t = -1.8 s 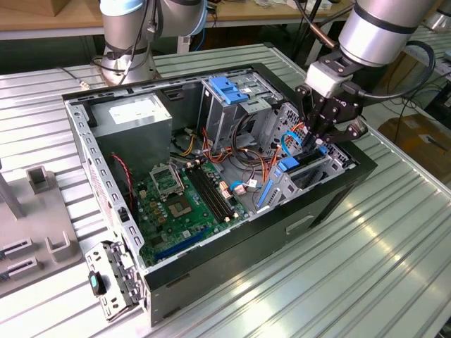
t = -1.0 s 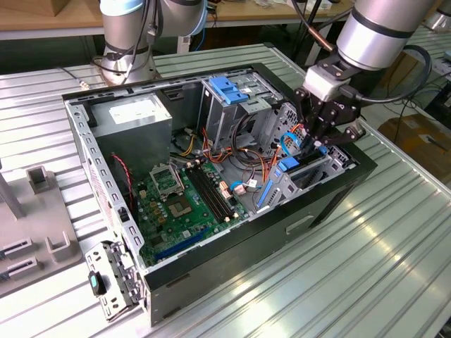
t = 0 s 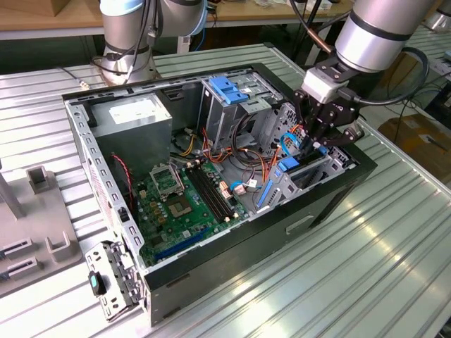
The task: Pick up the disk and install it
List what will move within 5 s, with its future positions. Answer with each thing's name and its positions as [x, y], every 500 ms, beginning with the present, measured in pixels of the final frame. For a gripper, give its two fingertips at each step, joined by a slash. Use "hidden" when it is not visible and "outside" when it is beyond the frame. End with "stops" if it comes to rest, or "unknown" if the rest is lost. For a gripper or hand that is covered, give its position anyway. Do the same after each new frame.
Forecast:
black power connector with coloured wires: [306, 153] [305, 153] [305, 154] [305, 154] [305, 153] [305, 150] [307, 147] [308, 144] [309, 142] stops
gripper: [306, 147]/[309, 149] [306, 148]/[308, 150] [305, 149]/[308, 151] [305, 149]/[308, 151] [304, 147]/[309, 152] [305, 145]/[311, 150] [308, 141]/[313, 146] [310, 137]/[316, 142] stops

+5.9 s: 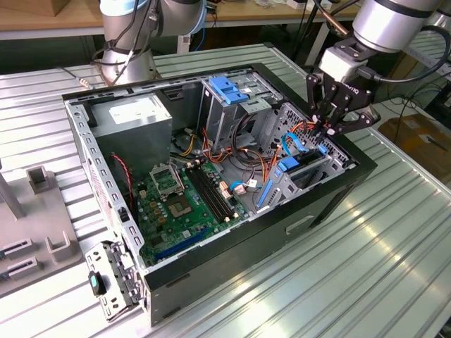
black power connector with coloured wires: [314, 138] [314, 138] [315, 138] [316, 137] [317, 136] [318, 136] [318, 136] [319, 135] [320, 134] [322, 133] [324, 132]

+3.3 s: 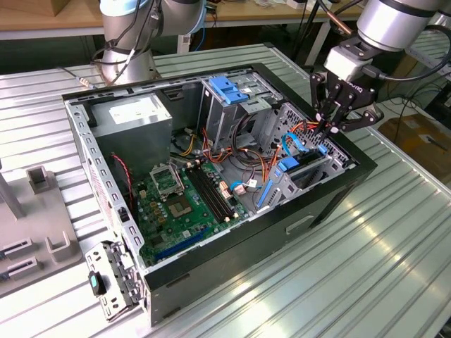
black power connector with coloured wires: [318, 136] [320, 135] [321, 133] [323, 132] [325, 131] [326, 130] [328, 130] stops
gripper: [320, 131]/[326, 135] [320, 131]/[326, 135] [321, 130]/[327, 135] [322, 129]/[328, 134] [325, 127]/[331, 132] [327, 126]/[334, 130] [329, 125]/[335, 129] stops

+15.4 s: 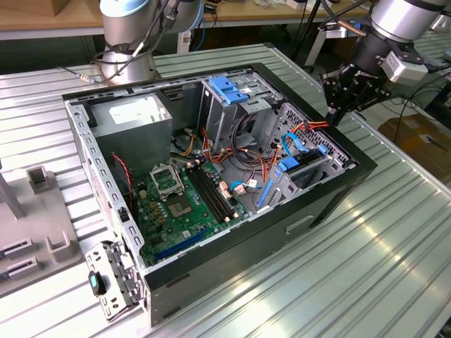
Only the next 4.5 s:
black power connector with coloured wires: [330, 125] [331, 124] [332, 123] [333, 122] [331, 122] [328, 123] [325, 125] [322, 126] stops
gripper: [330, 120]/[334, 120] [330, 120]/[334, 120] [330, 119]/[334, 120] [332, 117]/[335, 117] [332, 116]/[335, 117] [328, 118]/[331, 118] [321, 120]/[325, 121] stops

